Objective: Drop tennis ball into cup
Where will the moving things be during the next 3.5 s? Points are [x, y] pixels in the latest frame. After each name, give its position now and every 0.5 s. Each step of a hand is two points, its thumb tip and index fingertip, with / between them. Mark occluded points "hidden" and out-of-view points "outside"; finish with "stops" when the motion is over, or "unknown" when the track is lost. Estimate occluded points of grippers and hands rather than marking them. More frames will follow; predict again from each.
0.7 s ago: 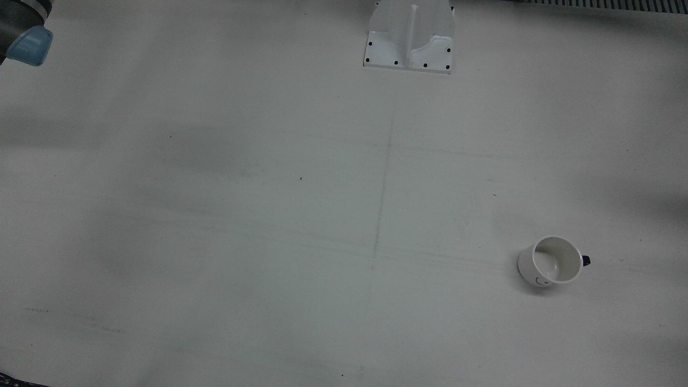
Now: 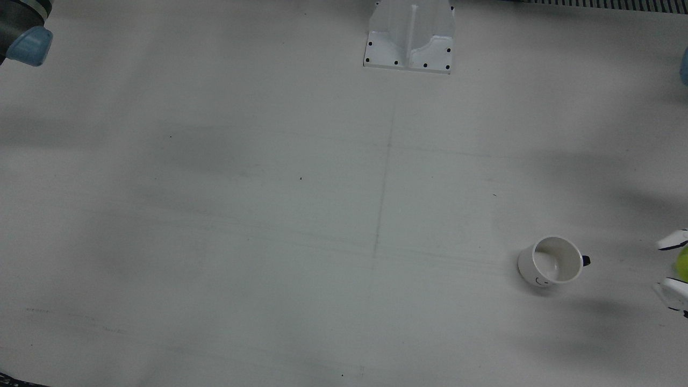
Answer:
yellow-green tennis ball: [687, 266] [617, 249] [577, 240] [583, 243] [571, 256] [556, 264] stops
five-fingered robot hand: [658, 246]/[659, 282] [585, 229]/[579, 262] [543, 220]/[533, 252] [551, 225]/[540, 258] [555, 226]/[553, 285] [594, 231]/[607, 326] [628, 235]/[649, 347] outside

